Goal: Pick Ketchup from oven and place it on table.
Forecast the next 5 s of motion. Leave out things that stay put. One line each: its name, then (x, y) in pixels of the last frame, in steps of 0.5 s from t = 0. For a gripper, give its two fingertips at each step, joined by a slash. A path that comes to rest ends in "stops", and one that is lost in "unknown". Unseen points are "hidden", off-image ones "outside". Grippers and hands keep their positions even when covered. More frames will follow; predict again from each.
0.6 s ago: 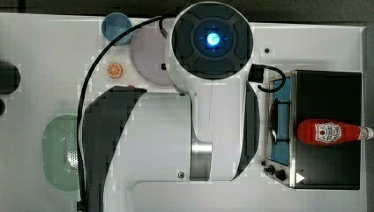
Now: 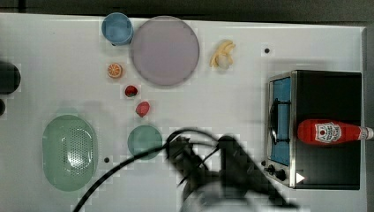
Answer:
red ketchup bottle: (333, 132) (333, 132) (333, 132) (333, 132) (334, 129) (331, 125) (300, 112) (242, 107) (210, 123) (204, 122) (203, 122)
gripper: (218, 188)/(187, 149) (271, 160)/(256, 124) (335, 150)/(331, 114) (336, 146)/(332, 114) (332, 149)/(332, 120) (332, 137)/(331, 118) (298, 124)/(294, 102) (229, 111)/(222, 89) (198, 139)/(192, 121) (196, 137)/(192, 123) (197, 134)/(192, 117)

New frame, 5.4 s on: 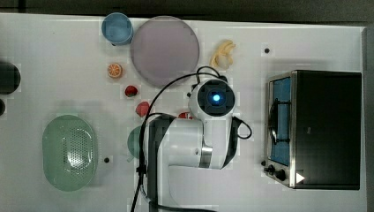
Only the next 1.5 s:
gripper: (204, 126)/(198, 100) (210, 119)/(201, 85) (220, 119)/(209, 76) (218, 121)/(208, 78)

